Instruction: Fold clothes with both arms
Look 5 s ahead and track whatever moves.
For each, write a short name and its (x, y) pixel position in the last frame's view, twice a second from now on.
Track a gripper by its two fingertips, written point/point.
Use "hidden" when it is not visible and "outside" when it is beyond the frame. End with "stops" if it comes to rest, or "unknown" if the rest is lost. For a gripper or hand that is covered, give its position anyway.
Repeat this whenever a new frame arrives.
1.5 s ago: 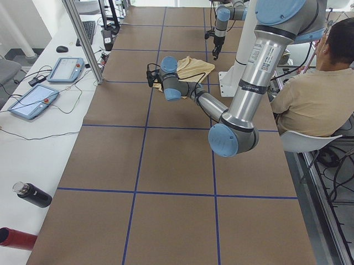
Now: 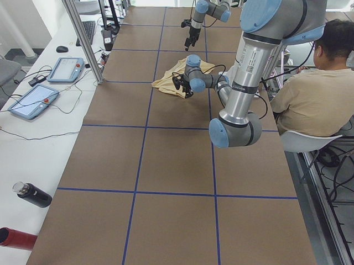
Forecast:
yellow cloth garment: (182, 77) (182, 77) (182, 77) (182, 77) (180, 78) (177, 81) (173, 87) (168, 93) (165, 98) stops
robot's left gripper: (186, 98)/(184, 92) (186, 98)/(183, 92) (186, 98)/(183, 94) (185, 98)/(183, 94) (183, 97)/(183, 97) (165, 95)/(165, 94) (141, 106)/(141, 106) (133, 108)/(132, 104) stops
robot's right gripper: (186, 51)/(192, 46) (186, 51)/(192, 46) (185, 51)/(191, 46) (185, 51)/(191, 47) (185, 51)/(191, 47) (185, 51)/(191, 47) (183, 53)/(189, 49) (180, 63)/(188, 59) (181, 71)/(189, 70) (181, 77)/(190, 76) (181, 79)/(190, 78)

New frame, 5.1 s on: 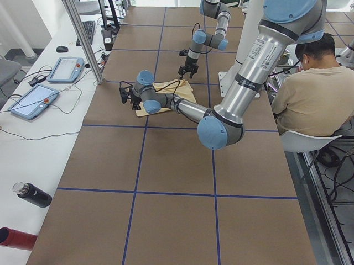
yellow cloth garment: (165, 98) (165, 98) (165, 98) (165, 98) (165, 98) (165, 98) (166, 97) (167, 95) (171, 94) (173, 92) (174, 92)
robot's left gripper: (133, 109)/(132, 103) (133, 109)/(132, 104) (133, 109)/(132, 104) (133, 109)/(132, 104) (133, 109)/(132, 103) (133, 109)/(132, 103) (133, 108)/(132, 102) (141, 98)/(139, 93) (169, 91)/(166, 84) (193, 93)/(185, 83) (203, 94)/(194, 84)
robot's right gripper: (181, 79)/(190, 78) (181, 80)/(190, 79) (181, 81)/(190, 80) (182, 82)/(189, 81) (182, 82)/(189, 81) (185, 82)/(186, 82) (186, 81)/(187, 81) (192, 77)/(192, 76) (201, 75)/(201, 75) stops

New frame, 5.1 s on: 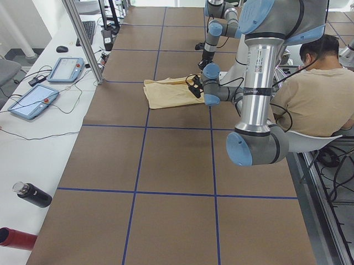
yellow cloth garment: (174, 92) (174, 92) (174, 92) (174, 92) (177, 91) (181, 90) (182, 90) (176, 92) (170, 94) (166, 94) (166, 94)
robot's left gripper: (205, 95)/(195, 85) (211, 100)/(202, 93) (211, 101)/(203, 95) (208, 97)/(207, 96) (217, 88)/(217, 88) (219, 83)/(218, 83) (201, 80)/(201, 80) (179, 89)/(179, 89) (161, 100)/(161, 100) (155, 106)/(153, 104) (149, 109)/(144, 101)
robot's right gripper: (202, 74)/(203, 74) (202, 74)/(203, 74) (202, 74)/(203, 74) (202, 74)/(203, 74) (206, 72)/(207, 72) (204, 64)/(205, 64) (189, 61)/(189, 61) (168, 71)/(169, 71) (153, 76)/(153, 76) (148, 79)/(151, 79) (135, 72)/(145, 70)

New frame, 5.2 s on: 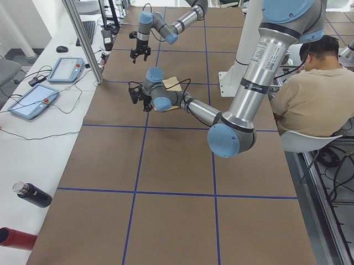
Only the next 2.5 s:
robot's left gripper: (145, 111)/(141, 101) (135, 129)/(138, 114) (121, 150)/(130, 135) (116, 166)/(128, 150) (118, 167)/(130, 151) (119, 164)/(131, 148)
robot's right gripper: (134, 63)/(144, 61) (144, 35)/(150, 31) (153, 16)/(156, 12) (161, 4)/outside (163, 3)/outside (165, 9)/(165, 4)

